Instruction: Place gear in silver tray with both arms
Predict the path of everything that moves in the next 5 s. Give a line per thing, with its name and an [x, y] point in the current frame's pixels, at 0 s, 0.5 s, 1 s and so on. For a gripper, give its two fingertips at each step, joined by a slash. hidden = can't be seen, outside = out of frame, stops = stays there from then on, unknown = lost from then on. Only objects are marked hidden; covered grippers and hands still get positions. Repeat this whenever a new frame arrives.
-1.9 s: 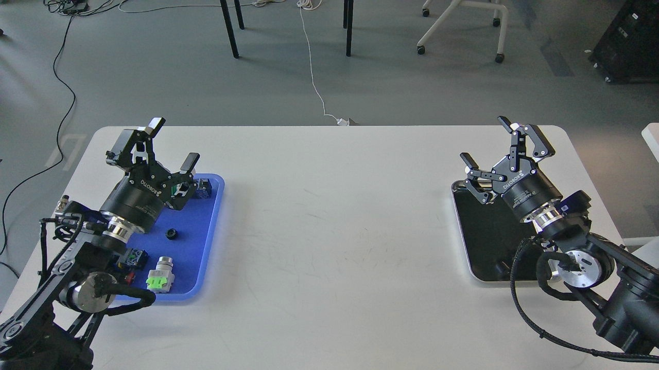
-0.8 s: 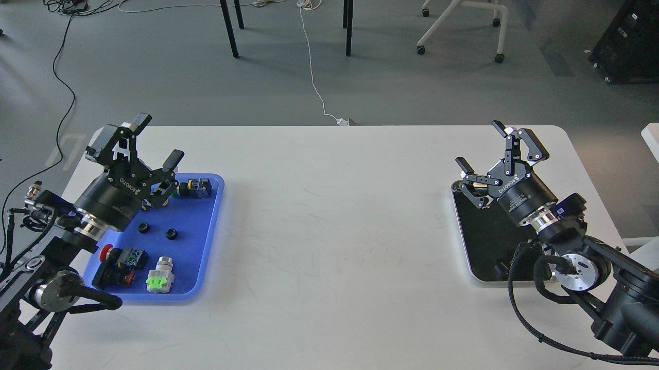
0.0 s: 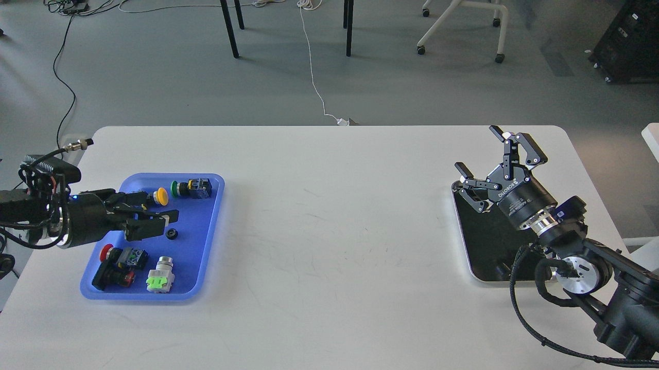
small black gear: [172, 234] [172, 234] [172, 234] [172, 234] [173, 234] [194, 224] [268, 203] [341, 220] [361, 233] [358, 245] hidden
robot's left gripper: [176, 213]/[147, 199] [176, 238]/[151, 220] [190, 238]/[170, 224] [185, 239]/[170, 228] [181, 237]/[177, 234] [190, 218]/[186, 215] [267, 194]/[264, 189] [347, 217]/[344, 211] [369, 232]/[366, 226] [365, 252]/[359, 239] [379, 253]/[363, 221]
robot's right gripper: [491, 128]/[459, 162] [491, 129]/[458, 162] [491, 130]/[458, 164] [491, 131]/[459, 164] [492, 131]/[459, 165] [492, 130]/[460, 164] [497, 129]/[465, 163] [513, 129]/[480, 162] [516, 137]/[484, 171] stops

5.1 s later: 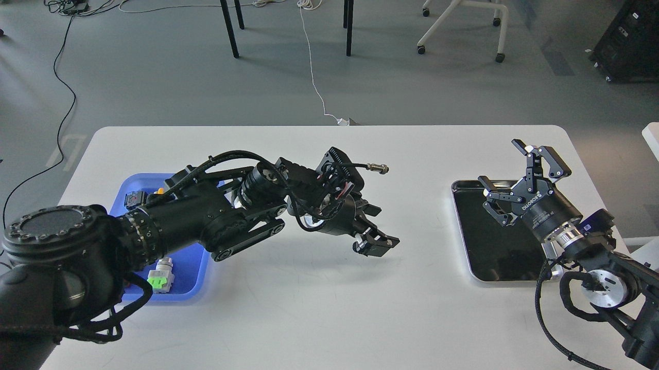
small black gear: hidden [357, 247] [357, 247] [357, 247] hidden [357, 247] [357, 247] [357, 246] [396, 213] [450, 181] [492, 203]
robot's left gripper: [391, 246]/[373, 215] [323, 96]/[311, 120] [181, 89]/[202, 123] [143, 91]/[178, 124] [143, 97]/[178, 129] [144, 98]/[179, 131] [144, 98]/[179, 131] [144, 99]/[179, 131] [144, 98]/[180, 131] [148, 98]/[183, 130] [155, 99]/[191, 131]
robot's right gripper: [514, 141]/[482, 175] [489, 128]/[466, 164] [394, 135]/[415, 149] [360, 244]/[382, 219] [351, 257]/[363, 224] [351, 261]/[359, 236] [353, 257]/[359, 238] [355, 252]/[357, 244] [359, 235]/[361, 229] [454, 182]/[457, 177] [489, 207]/[493, 202]

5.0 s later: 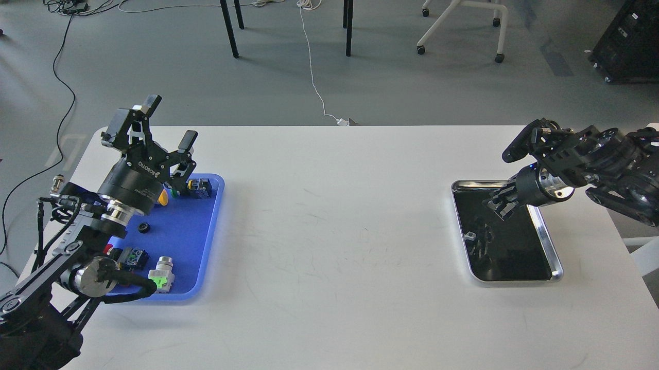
small black gear: [491, 201] [496, 218] [496, 219] hidden hidden hidden hidden hidden hidden hidden hidden
small black gear: [144, 227] [144, 227] [144, 227] [144, 227] [144, 227] [144, 227] [144, 227] [144, 227] [144, 227] [161, 215] [250, 203]
robot's left gripper: [155, 99]/[191, 131] [155, 98]/[191, 131] [154, 99]/[190, 131] [171, 104]/[194, 138] [198, 200]/[170, 190] [161, 225]/[132, 206] [161, 234]/[133, 217] [160, 233]/[139, 221] [152, 230]/[145, 226] [159, 215]/[154, 212] [257, 192]/[252, 186]
robot's right gripper: [488, 204]/[493, 199] [489, 224]/[503, 209] [458, 196]/[485, 176] [417, 128]/[425, 157] [433, 157]/[426, 191] [433, 155]/[426, 190] [436, 153]/[429, 188] [435, 153]/[428, 188] [435, 155]/[428, 189] [437, 154]/[430, 188] [455, 135]/[443, 171]

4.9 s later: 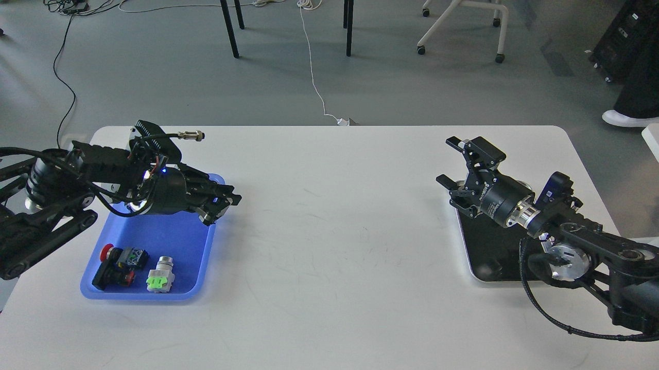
small black gear: [231, 199] [348, 219] [344, 233] hidden [342, 235] stops
robot's left gripper: [236, 199]/[231, 194] [352, 217]/[349, 211] [359, 240]/[354, 231] [354, 245]/[339, 219] [392, 151]/[366, 150] [212, 65]/[232, 102] [190, 60]/[216, 97] [188, 66]/[214, 103] [190, 72]/[216, 109] stops
robot's right gripper: [448, 141]/[438, 176] [499, 125]/[478, 162] [502, 129]/[482, 165] [502, 129]/[481, 166] [487, 117]/[469, 155] [406, 185]/[430, 192] [341, 231]/[358, 200] [342, 246]/[356, 214] [342, 249]/[355, 221] [337, 246]/[351, 219] [340, 249]/[352, 227]

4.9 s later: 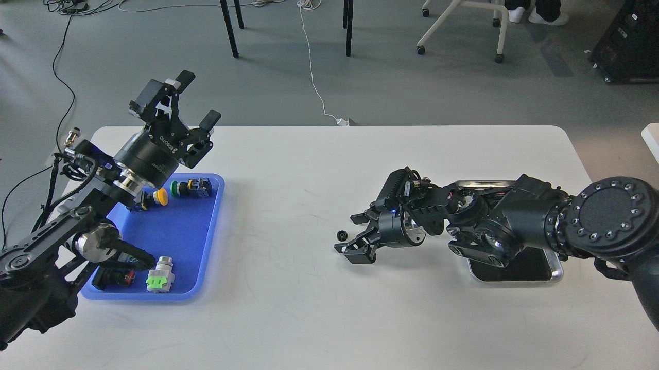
small black gear: [342, 235] [342, 235] [342, 235] [342, 235] [339, 219] [376, 194] [455, 205] [505, 233] [505, 245] stops
robot's left gripper: [187, 75]/[214, 111] [187, 75]/[214, 112] [187, 75]/[214, 112] [187, 75]/[214, 112] [186, 75]/[213, 112] [189, 75]/[216, 112] [201, 78]/[228, 115] [205, 77]/[233, 113] [203, 76]/[232, 113] [203, 82]/[231, 118] [197, 97]/[226, 130]
robot's right gripper: [340, 251]/[354, 225] [337, 246]/[348, 225] [337, 243]/[345, 227] [340, 244]/[343, 238] [338, 235]/[341, 230] [337, 199]/[340, 193] [474, 204]/[478, 198] [506, 246]/[514, 235] [491, 234]/[513, 208] [451, 114]/[472, 128] [447, 84]/[428, 124]

